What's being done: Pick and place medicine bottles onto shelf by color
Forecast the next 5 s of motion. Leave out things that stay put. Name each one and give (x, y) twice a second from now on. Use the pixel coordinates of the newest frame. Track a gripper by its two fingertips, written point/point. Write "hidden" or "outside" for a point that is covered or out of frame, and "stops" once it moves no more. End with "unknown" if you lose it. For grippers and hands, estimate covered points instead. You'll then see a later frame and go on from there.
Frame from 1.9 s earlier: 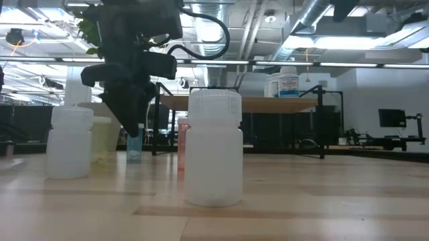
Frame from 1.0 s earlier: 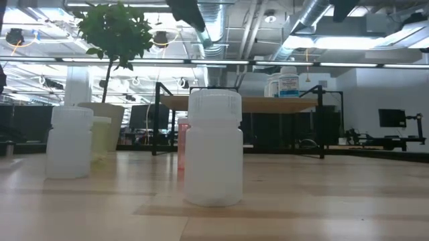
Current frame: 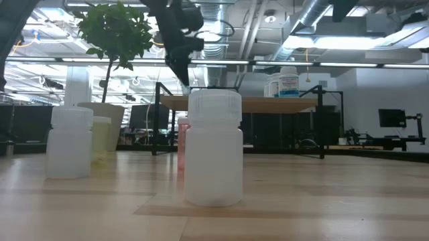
robot's left gripper: (185, 86)/(186, 86) (185, 86)/(186, 86) (185, 85)/(186, 85) (191, 53)/(193, 51) (186, 16)/(187, 7) outside outside outside (118, 28)/(115, 15) (94, 61)/(82, 49) (102, 95)/(82, 91)
robot's right gripper: (334, 7)/(338, 23) (333, 7)/(338, 23) (333, 7)/(338, 23) (333, 7)/(338, 23) (331, 5)/(335, 22) (387, 9)/(368, 23) outside outside outside stops

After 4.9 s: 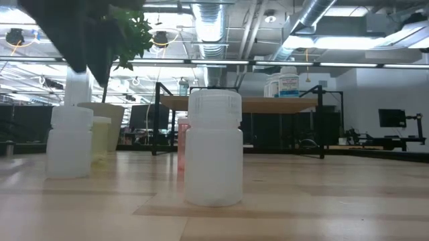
small yellow bottle: (98, 139) (98, 139) (98, 139) (98, 139) (98, 139) (98, 139) (127, 104) (156, 68) (172, 62) (178, 76) (179, 84)
robot's left gripper: (103, 85)/(83, 76) (107, 112)/(86, 114) (111, 123)/(90, 127) (114, 129)/(97, 134) (115, 129)/(97, 133) (111, 130)/(93, 134) (107, 131)/(99, 133) (133, 73)/(131, 70) (186, 53)/(189, 50) (178, 74)/(182, 73) (178, 80)/(182, 80)

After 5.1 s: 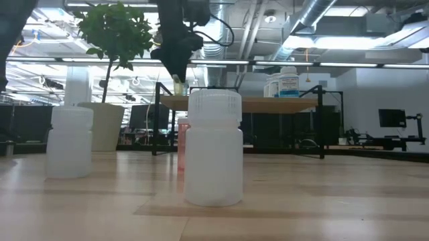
robot's left gripper: (178, 82)/(181, 82) (177, 83)/(184, 82) (183, 58)/(191, 54) (181, 7)/outside (186, 2)/outside (169, 71)/(163, 56) (175, 103)/(171, 101) (183, 115)/(179, 113) (188, 140)/(181, 143) (191, 139)/(187, 139) (191, 134)/(190, 133)

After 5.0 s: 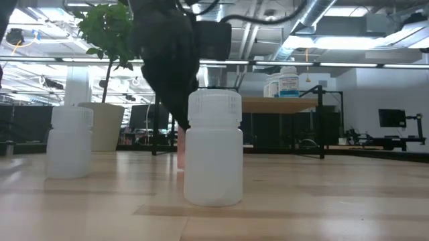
small pink bottle: (187, 143) (207, 73) (212, 54) (201, 66) (194, 76) (191, 87) (190, 90) stops
robot's left gripper: (191, 134)/(190, 133) (211, 56)/(212, 51) (216, 49)/(218, 46) (201, 63)/(203, 62) (190, 72)/(193, 72) (191, 87)/(195, 87) (186, 89)/(190, 89) (187, 91)/(190, 91) (187, 93)/(191, 93) (186, 94)/(192, 94) (191, 79)/(198, 78)

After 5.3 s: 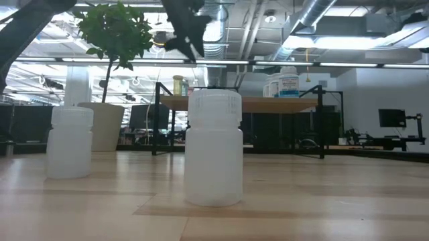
robot's left gripper: (196, 61)/(203, 57) (194, 40)/(199, 32) (197, 20)/(198, 8) (201, 49)/(201, 39) (201, 89)/(199, 81) (212, 117)/(209, 118) (208, 150)/(203, 155) (215, 143)/(213, 146) (211, 142)/(207, 145) (211, 142)/(208, 145) (219, 120)/(219, 120)

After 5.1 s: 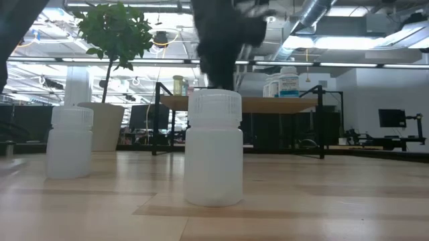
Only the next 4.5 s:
small white bottle: hidden (240, 58) (226, 71) (220, 81) (219, 85) stops
robot's left gripper: (227, 101)/(228, 99) (241, 52)/(244, 49) (220, 70)/(224, 69) (217, 83)/(220, 82) (218, 85)/(221, 84) (219, 84)/(222, 83) (219, 90)/(223, 89) (224, 82)/(230, 82) (229, 40)/(233, 34) (200, 0)/outside

